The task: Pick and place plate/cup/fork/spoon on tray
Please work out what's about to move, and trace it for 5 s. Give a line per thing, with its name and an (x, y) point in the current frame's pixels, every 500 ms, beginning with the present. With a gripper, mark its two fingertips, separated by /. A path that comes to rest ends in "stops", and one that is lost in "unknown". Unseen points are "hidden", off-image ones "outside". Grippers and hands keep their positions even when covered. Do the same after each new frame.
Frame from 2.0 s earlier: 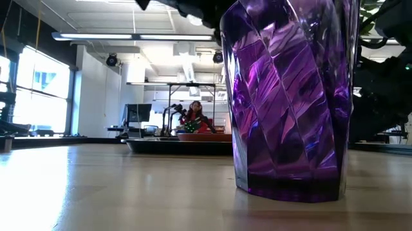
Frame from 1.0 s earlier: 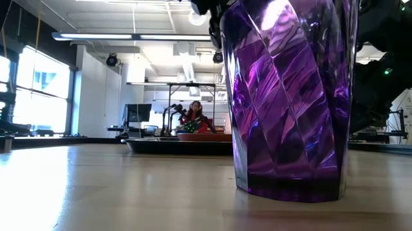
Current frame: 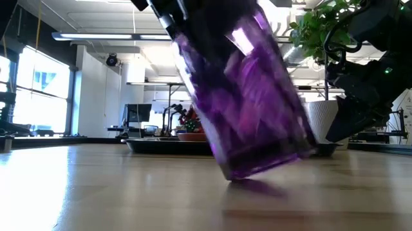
purple faceted cup: (243, 94) (200, 65) (179, 88) (172, 117) (174, 124) stops
robot's left gripper: (246, 99)/(246, 97) (201, 56)/(201, 56) (169, 83)/(169, 83) (161, 116)/(162, 116) (163, 119)/(165, 118) (168, 84)/(173, 83) (177, 67)/(181, 64) (176, 51)/(179, 49) outside outside outside
robot's right gripper: (328, 153)/(331, 154) (327, 152)/(330, 154) (317, 144)/(320, 146) (317, 145)/(321, 147) (318, 145)/(321, 148) (305, 120)/(308, 122) (309, 95)/(313, 96) (284, 81)/(286, 85) outside outside outside

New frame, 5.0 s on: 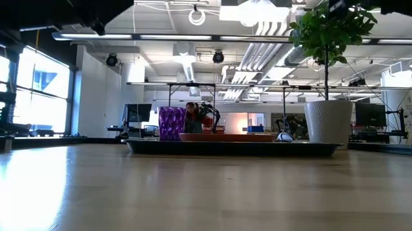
robot's left gripper: outside (125, 27)/(125, 27) (120, 36)/(120, 36) (105, 49)/(105, 49) (104, 55)/(104, 55) (107, 45)/(107, 45) stops
robot's right gripper: outside (337, 27)/(337, 27) (338, 54)/(338, 54) (347, 56)/(347, 56) (341, 63)/(341, 63) (337, 63)/(337, 63) (340, 60)/(340, 60) stops

